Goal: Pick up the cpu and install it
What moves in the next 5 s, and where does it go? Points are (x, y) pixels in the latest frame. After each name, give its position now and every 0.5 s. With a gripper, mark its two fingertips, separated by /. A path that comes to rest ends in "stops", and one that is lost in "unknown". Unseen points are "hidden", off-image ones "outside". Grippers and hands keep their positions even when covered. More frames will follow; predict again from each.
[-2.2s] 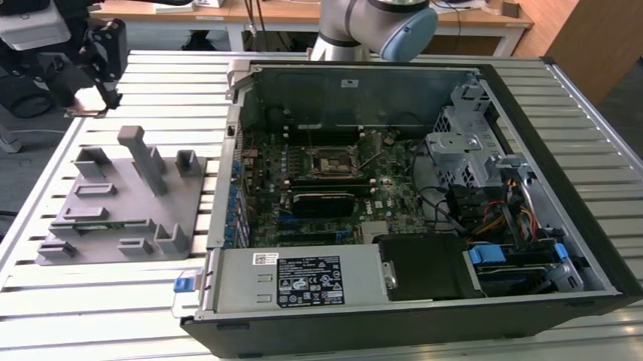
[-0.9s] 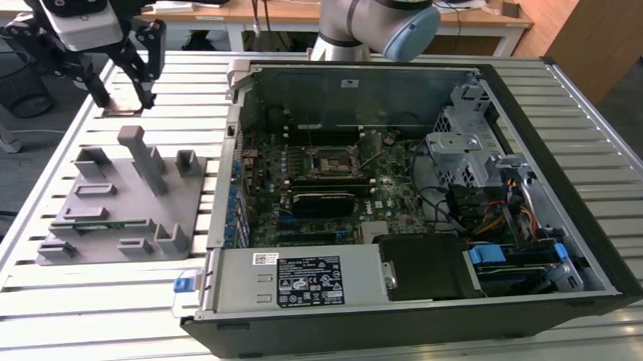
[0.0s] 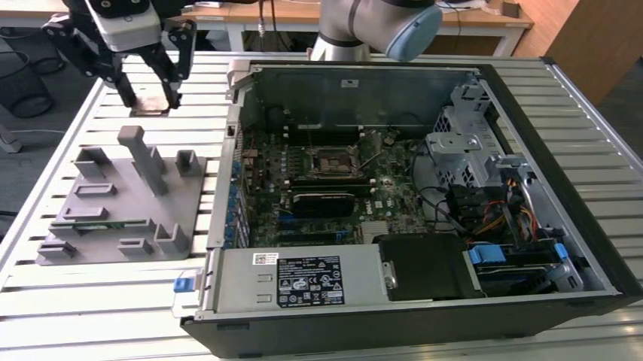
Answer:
square silver CPU chip: (151, 102) (162, 102) (174, 102) (186, 101) (201, 101) (211, 101) (219, 101) (224, 101) (231, 101) (241, 101) (252, 101)
gripper: (174, 113)/(137, 112) (186, 113)/(149, 112) (199, 112)/(162, 112) (211, 112)/(175, 112) (223, 112)/(186, 112) (233, 112)/(197, 111) (240, 112)/(204, 111) (245, 112)/(210, 111) (251, 112)/(215, 111) (260, 112)/(225, 111) (272, 112)/(236, 111)

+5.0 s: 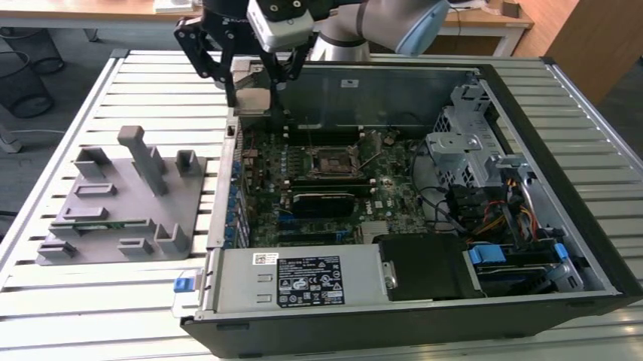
square silver CPU chip: (252, 101) (260, 101) (268, 101) (276, 100) (283, 98) (290, 95) (297, 92) (304, 90) (311, 89) (318, 89) (323, 89)
gripper: (272, 112)/(236, 111) (280, 112)/(245, 111) (287, 112)/(252, 111) (294, 111)/(260, 111) (301, 108)/(267, 108) (307, 104)/(274, 104) (314, 101)/(281, 100) (321, 99)/(288, 99) (326, 99)/(294, 98) (333, 99)/(301, 98) (340, 99)/(308, 98)

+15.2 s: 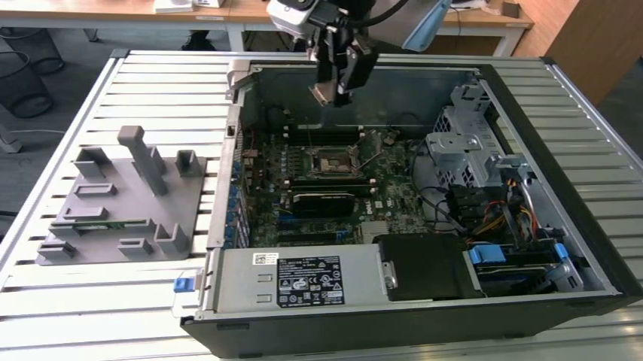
square silver CPU chip: (331, 93) (331, 93) (331, 93) (332, 93) (333, 94) (334, 95) (335, 98) (335, 101) (336, 105) (337, 109) (340, 112)
gripper: (338, 110)/(324, 91) (337, 111)/(326, 91) (336, 112)/(327, 91) (335, 112)/(328, 92) (334, 113)/(330, 92) (335, 115)/(331, 94) (336, 118)/(331, 98) (336, 120)/(332, 100) (336, 125)/(332, 105) (338, 128)/(334, 108) (342, 131)/(337, 111)

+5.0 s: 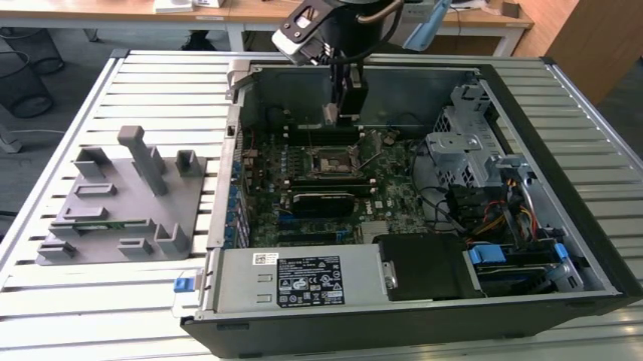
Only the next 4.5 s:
square silver CPU chip: (340, 112) (340, 116) (340, 119) (340, 122) (340, 125) (340, 128) (341, 130) (341, 133) stops
gripper: (342, 131)/(337, 111) (342, 134)/(338, 115) (342, 138)/(337, 118) (341, 141)/(337, 121) (341, 144)/(337, 125) (341, 146)/(336, 127) (340, 149)/(336, 130) (340, 152)/(336, 133) stops

